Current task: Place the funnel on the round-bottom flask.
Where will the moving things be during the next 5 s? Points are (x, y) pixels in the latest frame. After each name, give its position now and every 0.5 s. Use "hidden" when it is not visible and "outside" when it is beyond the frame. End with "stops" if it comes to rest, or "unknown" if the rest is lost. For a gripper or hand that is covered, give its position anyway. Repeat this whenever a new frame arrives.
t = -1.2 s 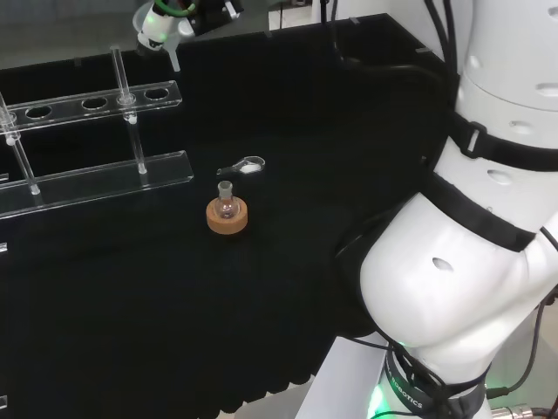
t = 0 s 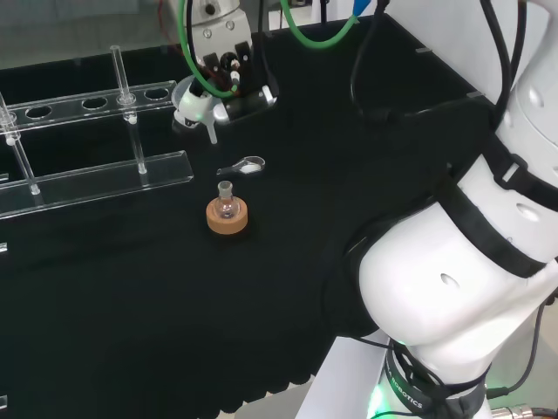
translucent plastic funnel: (198, 102) (201, 126) (210, 143) (212, 150) (212, 155) (213, 160) (214, 164) (216, 168) stops
robot's hand: (195, 103) (197, 128) (204, 145) (207, 150) (207, 155) (208, 162) (212, 165) (213, 170) (212, 172) (210, 173) (215, 170)

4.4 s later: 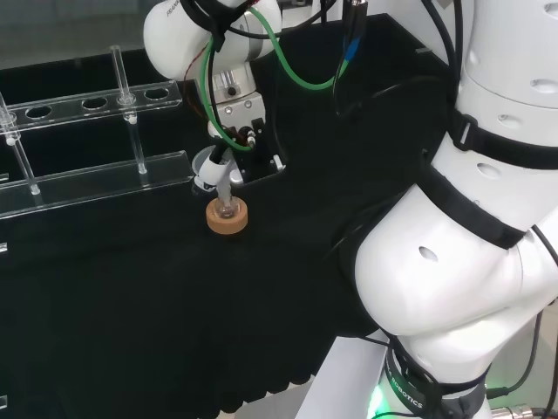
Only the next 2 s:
robot's hand: (210, 173) (216, 173) (216, 167) (221, 164) (199, 130)

